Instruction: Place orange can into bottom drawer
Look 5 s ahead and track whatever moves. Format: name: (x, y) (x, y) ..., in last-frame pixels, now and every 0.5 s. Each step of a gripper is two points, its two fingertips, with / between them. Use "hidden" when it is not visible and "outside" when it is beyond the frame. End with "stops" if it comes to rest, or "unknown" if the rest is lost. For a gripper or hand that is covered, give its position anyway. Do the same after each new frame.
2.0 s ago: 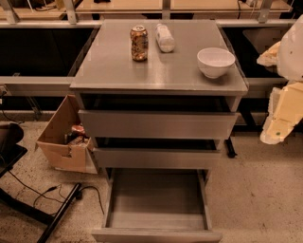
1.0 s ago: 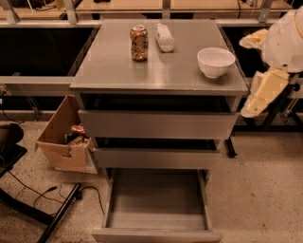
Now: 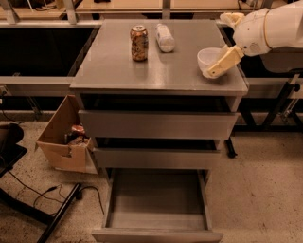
orange can: (139, 43) (139, 43) (139, 43) (139, 43) (139, 43) (139, 43) (139, 43) (140, 43) (140, 41) (150, 31) (178, 8)
robot gripper: (205, 75)/(221, 17) (189, 64)/(210, 12) (164, 51)/(194, 11) (145, 42)/(179, 11) (132, 37)/(165, 15) (126, 38)/(157, 18) (122, 44)/(151, 25) (126, 41)/(143, 30) (129, 38)/(141, 30) (139, 28)/(149, 23) (167, 3)/(177, 0)

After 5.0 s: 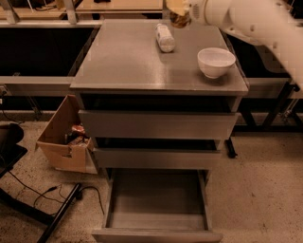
orange can: (178, 8) (179, 3) (162, 44) (169, 117) (177, 145) (185, 150) (193, 155) (194, 165) (192, 167) (192, 164) (180, 172)
robot gripper: (167, 3)/(177, 0) (166, 1)/(178, 0) (143, 39)/(159, 28) (155, 115)/(169, 102) (165, 144)/(178, 130) (174, 149)/(186, 136) (184, 154)/(194, 142) (186, 165)/(195, 152) (185, 168)/(191, 155) (185, 166)/(191, 153) (173, 175)/(179, 161)

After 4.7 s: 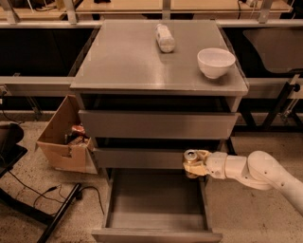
orange can: (191, 164) (175, 176) (163, 184) (154, 189) (145, 194) (145, 196) (144, 197) (137, 208) (129, 219) stops
robot gripper: (184, 166)/(190, 152) (168, 180)/(174, 166) (157, 188)/(162, 174) (148, 193)/(152, 180) (139, 199)/(143, 186) (138, 201)/(142, 188) (138, 202)/(142, 189) (140, 210)/(144, 185) (143, 215)/(149, 179) (145, 213)/(151, 176) (154, 215)/(159, 177)

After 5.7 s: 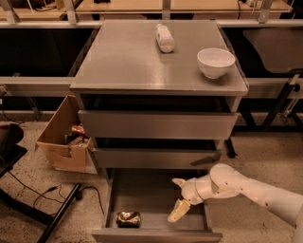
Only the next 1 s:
robot gripper: (169, 220)/(173, 180) (153, 222)/(158, 178) (133, 227)/(140, 178)

